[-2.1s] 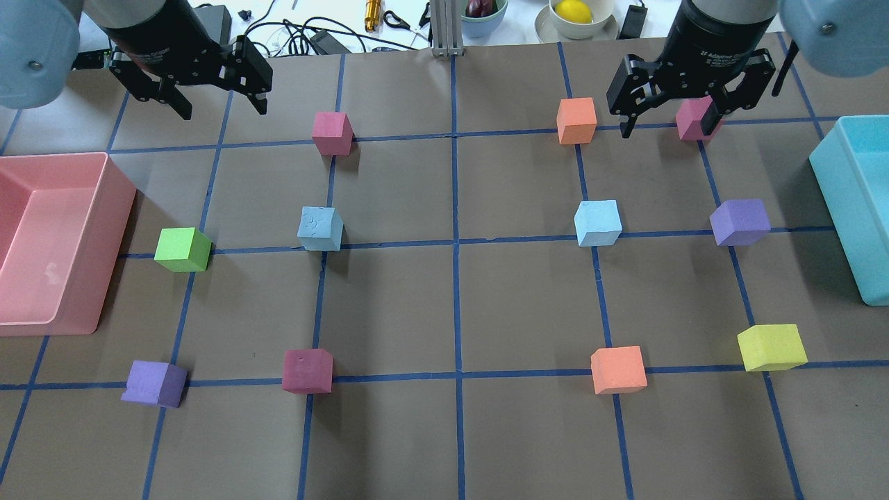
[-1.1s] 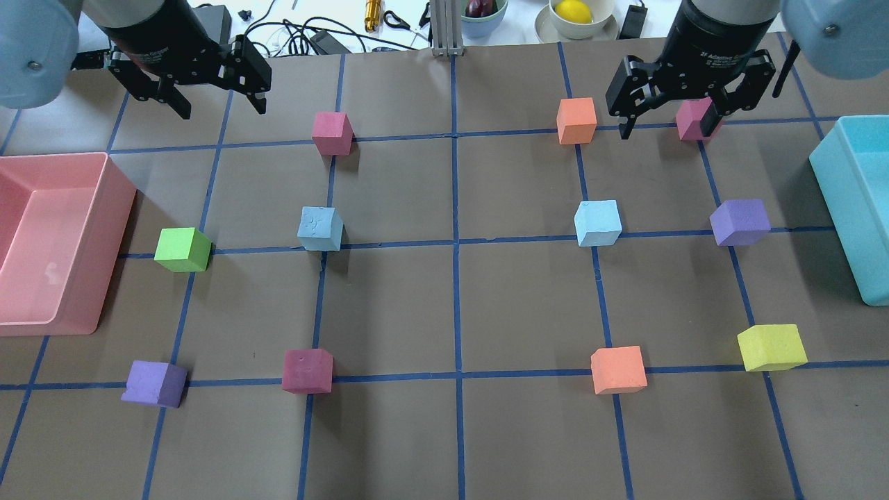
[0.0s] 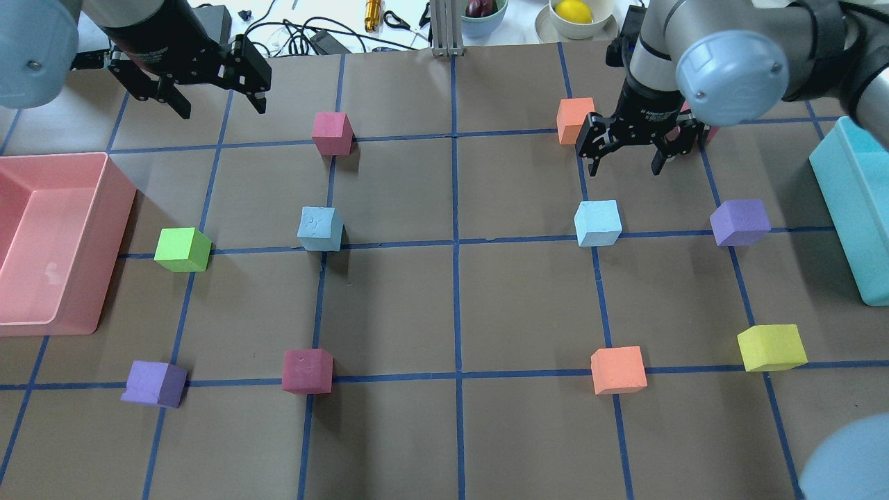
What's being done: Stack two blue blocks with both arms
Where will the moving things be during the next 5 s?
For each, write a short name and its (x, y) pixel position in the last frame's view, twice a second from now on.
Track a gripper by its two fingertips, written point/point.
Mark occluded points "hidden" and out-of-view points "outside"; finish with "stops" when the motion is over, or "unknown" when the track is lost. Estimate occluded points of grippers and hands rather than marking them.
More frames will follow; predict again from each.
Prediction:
light blue block: (597, 224) (597, 224) (597, 224) (597, 224) (596, 212) (581, 184) (530, 162) (480, 141) (455, 141) stops
robot's left gripper: (193, 114)/(262, 109) (193, 114)/(262, 108) (193, 113)/(262, 108) (193, 114)/(262, 109) (189, 116)/(257, 112) (201, 147)/(264, 143) (244, 193)/(298, 191) (269, 209)/(318, 208) (283, 218)/(330, 218) (295, 224)/(340, 223) (305, 223)/(337, 223)
robot's right gripper: (594, 171)/(652, 170) (585, 206)/(637, 203) (580, 217)/(630, 213) (577, 222)/(626, 219) (586, 224)/(617, 221) (569, 171)/(600, 170) (499, 125)/(528, 126) (460, 128)/(486, 131) (446, 138)/(471, 141) stops

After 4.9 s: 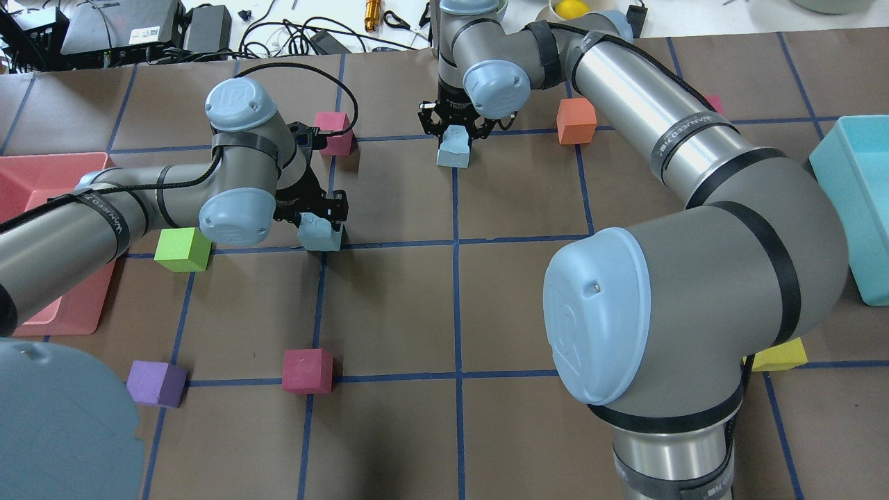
light blue block: (320, 228) (326, 196) (349, 164) (382, 132) (429, 118) (450, 123) stops
robot's left gripper: (301, 225)/(340, 225) (315, 197)/(339, 195) (325, 163)/(349, 160) (369, 129)/(394, 125) (417, 114)/(441, 109) (441, 125)/(464, 120) stops
robot's right gripper: (444, 144)/(469, 147) (435, 137)/(478, 141) (456, 110)/(506, 113) (545, 93)/(602, 97) (597, 151)/(666, 154) (605, 167)/(676, 169) (620, 164)/(691, 163) (629, 160)/(702, 160) stops

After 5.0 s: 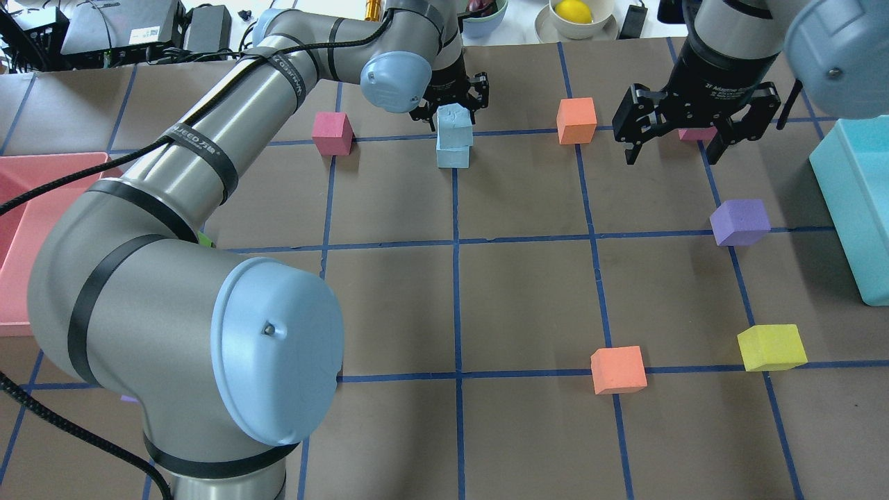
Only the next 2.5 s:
robot's left gripper: (438, 127)/(467, 121) (421, 114)/(469, 105) (345, 103)/(403, 104) (252, 137)/(322, 142) (209, 165)/(281, 167) (205, 155)/(276, 155)

